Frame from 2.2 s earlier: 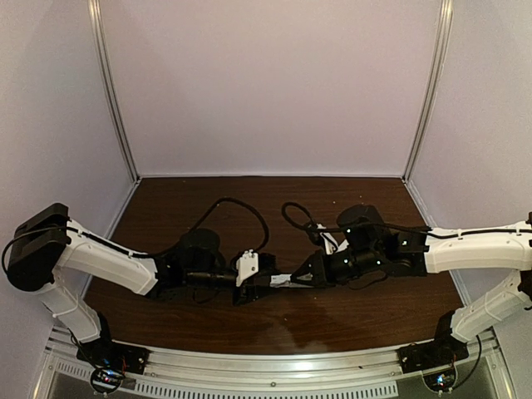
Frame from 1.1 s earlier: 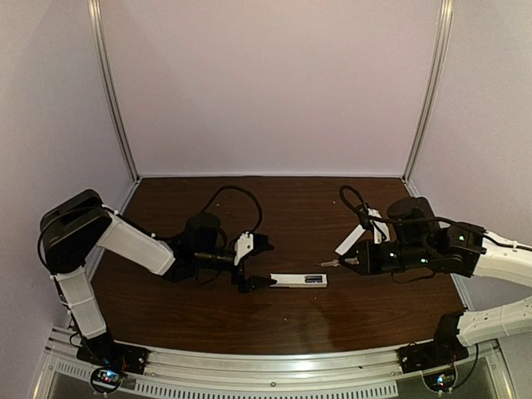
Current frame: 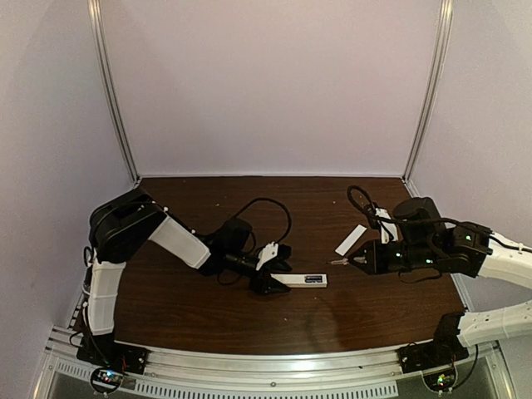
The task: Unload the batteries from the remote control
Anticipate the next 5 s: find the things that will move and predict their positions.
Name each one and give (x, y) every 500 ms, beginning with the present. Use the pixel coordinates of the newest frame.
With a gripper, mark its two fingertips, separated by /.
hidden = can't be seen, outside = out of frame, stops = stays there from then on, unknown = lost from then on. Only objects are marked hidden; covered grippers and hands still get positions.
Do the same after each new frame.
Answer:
clear-handled screwdriver: (347, 261) (347, 261) (347, 261) (349, 264) (347, 265) (342, 267) (335, 270) (332, 272) (329, 273) stops
small purple battery: (313, 278) (313, 278) (313, 279) (308, 278) (304, 272) stops
small purple battery: (313, 281) (313, 281) (313, 282) (308, 282) (304, 276) (304, 274) (304, 278) (305, 277) stops
right gripper: (348, 263)/(347, 258) (348, 263)/(347, 258) (348, 263)/(347, 258) (348, 266)/(347, 261) (345, 267)/(344, 262) (342, 269)/(341, 264) (337, 272)/(336, 267) (333, 273)/(333, 268) (330, 274)/(329, 269) stops

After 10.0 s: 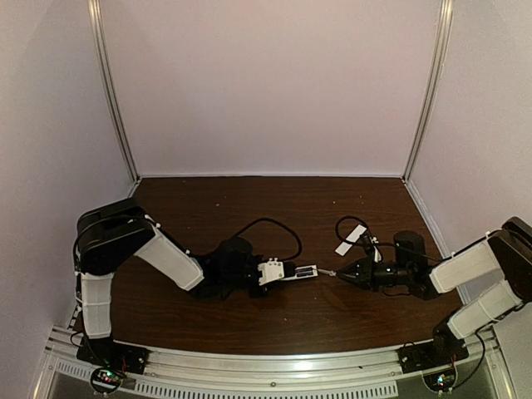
white remote control: (290, 273) (296, 280) (298, 283) (296, 283) (290, 280) (280, 279) (268, 282) (275, 282) (277, 287) (275, 292) (275, 294)
clear-handled screwdriver: (336, 274) (335, 272) (336, 270) (338, 261) (341, 240) (349, 216) (340, 201) (320, 248) (315, 270) (307, 282) (304, 287)
small purple battery: (304, 270) (310, 322) (319, 353) (322, 359) stops
small purple battery: (304, 273) (310, 282) (312, 284) (310, 285) (304, 281) (294, 279) (281, 282) (287, 282) (289, 289) (288, 295) (288, 298)
left gripper: (288, 282)/(294, 267) (293, 288)/(299, 273) (295, 290)/(300, 275) (293, 291)/(299, 276) (288, 289)/(293, 274) (277, 288)/(280, 273) (263, 292)/(259, 278) (269, 291)/(268, 277) (273, 295)/(273, 282) (272, 300)/(274, 286) (273, 302)/(274, 288)
right gripper: (336, 277)/(337, 271) (335, 275)/(336, 269) (337, 273)/(338, 267) (338, 264)/(339, 259) (341, 242)/(342, 237) (348, 218)/(349, 213) (340, 204)/(341, 198) (325, 249)/(323, 243) (318, 271)/(316, 266) (311, 281)/(309, 277) (306, 288)/(304, 283)

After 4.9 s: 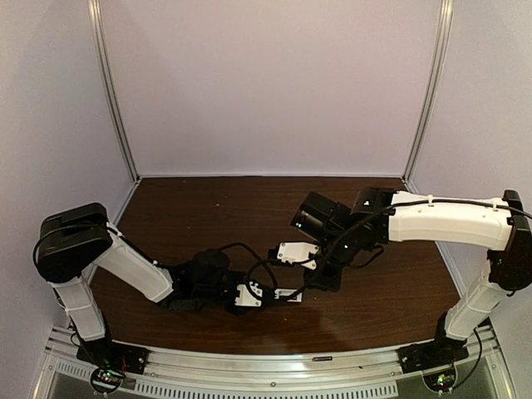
clear-handled screwdriver: (304, 287) (300, 288) (304, 282) (304, 285) (301, 288) (301, 288) (301, 288) (301, 288) (301, 288) (301, 285) (306, 261)
small purple battery: (288, 298) (288, 298) (288, 298) (288, 298) (288, 298) (288, 298) (279, 322) (270, 346) (266, 359) stops
right gripper: (307, 288)/(304, 283) (303, 288)/(300, 283) (308, 282)/(305, 278) (307, 285)/(305, 281) (304, 288)/(302, 284) (304, 287)/(302, 283) (304, 288)/(301, 284) (304, 289)/(301, 285) (304, 289)/(301, 285) (305, 284)/(302, 280) (310, 263)/(308, 258)

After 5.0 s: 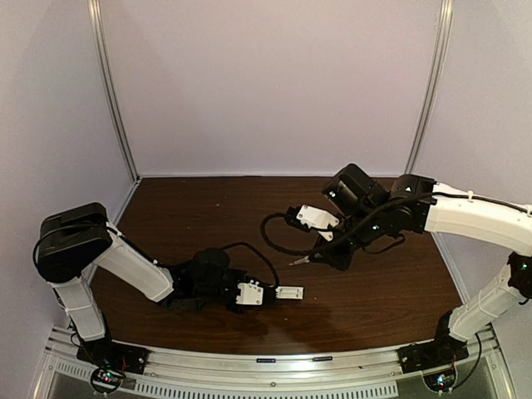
white remote control: (276, 292) (277, 286) (275, 278) (270, 266) (267, 261) (266, 260) (265, 258) (260, 254) (248, 246) (218, 251) (202, 267)
clear-handled screwdriver: (307, 259) (321, 241) (322, 240) (317, 249) (319, 254) (316, 261) stops
left gripper: (274, 299)/(275, 286) (274, 294)/(274, 280) (271, 286)/(271, 272) (267, 275)/(267, 260) (263, 270)/(265, 255) (262, 269)/(264, 253) (261, 267)/(263, 252) (257, 262)/(256, 247) (250, 253)/(242, 240) (225, 255)/(211, 249) (212, 269)/(195, 266)
right gripper: (311, 261)/(308, 256) (322, 245)/(325, 241) (321, 244)/(326, 241) (316, 252)/(321, 249) (317, 257)/(325, 253) (314, 259)/(329, 255) (311, 252)/(335, 247) (312, 241)/(338, 236) (314, 238)/(344, 234) (314, 248)/(346, 244) (312, 269)/(345, 264)

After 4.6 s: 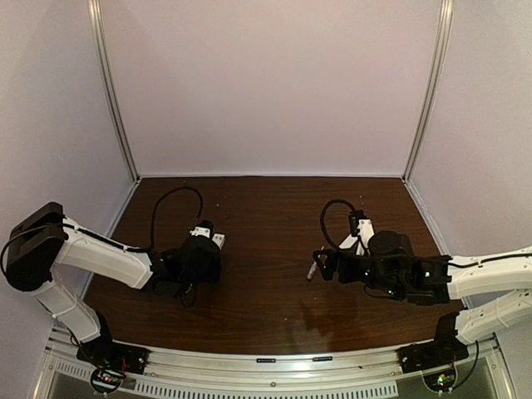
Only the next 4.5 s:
white remote control: (208, 254) (200, 272) (198, 278) stops
left gripper: (217, 257)/(201, 253) (210, 273)/(193, 271) (214, 277)/(184, 275) (212, 258)/(174, 255) (189, 234)/(152, 231) (157, 212)/(122, 211) (146, 211)/(112, 211) (149, 216)/(115, 216) stops
right gripper: (313, 253)/(346, 249) (312, 275)/(344, 270) (314, 278)/(347, 273) (317, 267)/(349, 263) (336, 243)/(369, 240) (366, 215)/(398, 213) (381, 208)/(414, 209) (393, 208)/(426, 210) stops

